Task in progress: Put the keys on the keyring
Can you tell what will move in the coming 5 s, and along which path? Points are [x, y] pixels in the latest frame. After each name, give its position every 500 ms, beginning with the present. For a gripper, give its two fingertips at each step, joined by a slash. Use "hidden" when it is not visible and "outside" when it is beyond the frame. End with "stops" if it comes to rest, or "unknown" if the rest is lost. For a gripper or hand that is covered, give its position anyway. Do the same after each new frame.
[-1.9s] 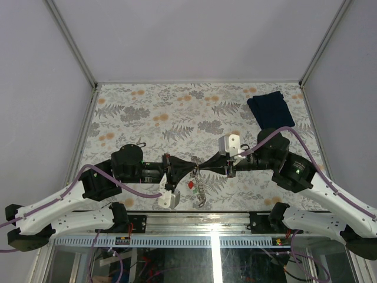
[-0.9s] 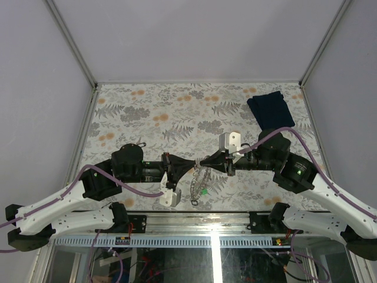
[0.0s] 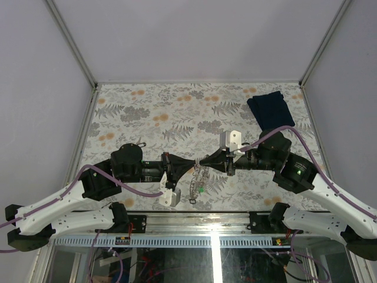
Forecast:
metal keyring with tagged keys: [199, 179] [199, 179] [200, 170] [201, 169] [201, 163] [199, 164] [203, 169] [201, 168] [202, 169] stops
robot's left gripper: [197, 165]/[197, 165] [197, 166]/[197, 166] [196, 162]/[196, 162] [197, 159]/[197, 161] [196, 152]/[197, 158] [196, 145]/[199, 153] [200, 149]/[201, 155] [204, 154]/[205, 160] [203, 150]/[204, 157] [204, 154]/[204, 155] [202, 158]/[202, 158]
robot's right gripper: [200, 162]/[200, 162] [198, 159]/[198, 159] [198, 152]/[198, 152] [198, 148]/[198, 148] [202, 144]/[202, 144] [203, 149]/[203, 149] [204, 153]/[204, 153] [205, 153]/[205, 153] [204, 154]/[204, 154] [205, 154]/[205, 154] [211, 155]/[213, 146]

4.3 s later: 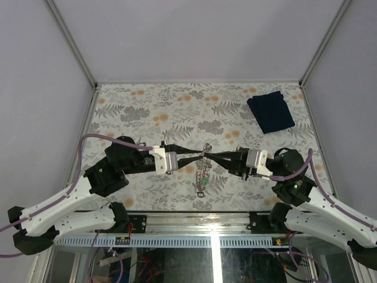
metal keyring with tagged keys: [203, 169] [203, 171] [203, 172] [203, 173] [202, 174] [202, 176] [202, 177] [202, 178] [201, 180] stops
robot's left gripper: [203, 152]/[204, 155] [203, 155]/[203, 156] [200, 156]/[200, 156] [197, 155]/[197, 155] [194, 158]/[194, 158] [194, 158]/[194, 159] [194, 158]/[194, 158] [194, 155]/[193, 159] [192, 159]/[192, 164] [198, 160]/[196, 168] [199, 162]/[196, 172]
robot's right gripper: [205, 154]/[205, 154] [205, 156]/[205, 154] [212, 153]/[213, 144] [200, 163]/[201, 156] [197, 161]/[198, 154] [195, 161]/[196, 155] [193, 161]/[194, 157] [194, 158]/[194, 158] [200, 165]/[200, 165] [202, 171]/[202, 171] [202, 172]/[202, 172]

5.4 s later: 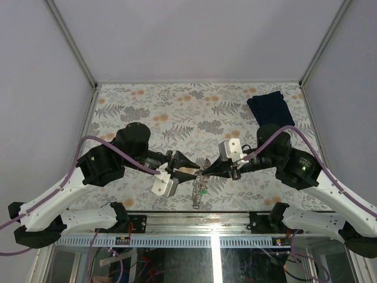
metal keyring with tagged keys: [201, 183] [201, 183] [201, 182] [202, 181] [202, 180] [202, 179] [203, 178] [203, 178] stops
robot's left gripper: [201, 169]/[197, 177] [201, 170]/[199, 177] [200, 169]/[198, 175] [199, 169]/[198, 172] [198, 167]/[198, 167] [199, 161]/[199, 161] [199, 155]/[199, 157] [196, 151]/[196, 158] [202, 157]/[202, 165] [204, 159]/[204, 163] [204, 162]/[204, 163]
robot's right gripper: [202, 173]/[202, 173] [202, 173]/[202, 173] [203, 173]/[203, 173] [203, 173]/[203, 173] [203, 169]/[203, 169] [202, 162]/[202, 162] [202, 154]/[202, 154] [205, 158]/[205, 158] [206, 160]/[206, 160] stops

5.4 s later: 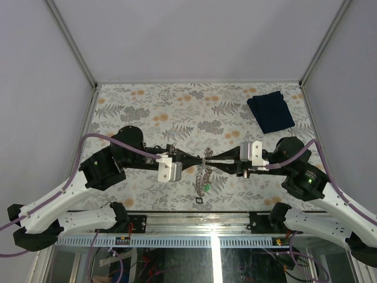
metal keyring with tagged keys: [204, 175] [203, 174] [203, 173] [202, 172] [202, 171] [201, 171] [201, 170] [200, 169] stops
robot's left gripper: [203, 161]/[203, 161] [197, 155]/[197, 155] [183, 158]/[183, 158] [182, 157]/[182, 157] [183, 159]/[183, 159] [184, 159]/[184, 159] [184, 159]/[184, 159] [182, 152]/[182, 159] [186, 156]/[186, 169] [195, 161]/[193, 172] [196, 164]/[195, 170]
robot's right gripper: [205, 162]/[206, 158] [212, 147]/[214, 142] [220, 135]/[223, 130] [204, 160]/[205, 150] [194, 158]/[194, 150] [187, 162]/[187, 156] [185, 158]/[185, 158] [188, 157]/[188, 157] [195, 163]/[195, 163] [197, 167]/[197, 167] [198, 167]/[198, 167]

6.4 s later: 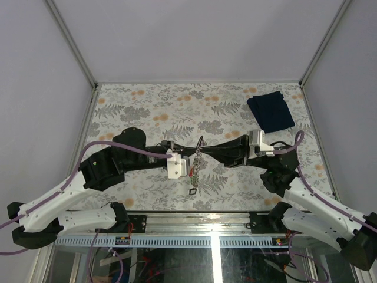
metal keyring with tagged keys: [197, 165] [196, 165] [195, 166] [194, 167] [194, 168] [193, 169] [192, 170] [191, 171] [191, 172] stops
robot's left gripper: [197, 150]/[197, 151] [198, 146]/[198, 150] [196, 147]/[197, 154] [204, 155]/[204, 164] [206, 158]/[206, 162] [206, 157]/[206, 157] [198, 155]/[198, 155] [189, 157]/[189, 158] stops
robot's right gripper: [201, 149]/[201, 149] [202, 146]/[202, 146] [204, 154]/[204, 154] [205, 156]/[205, 156] [205, 157]/[205, 157] [207, 158]/[207, 157] [212, 149]/[216, 139] [208, 151]/[211, 142] [195, 162]/[196, 152] [191, 162]/[191, 155] [190, 161]/[190, 156]

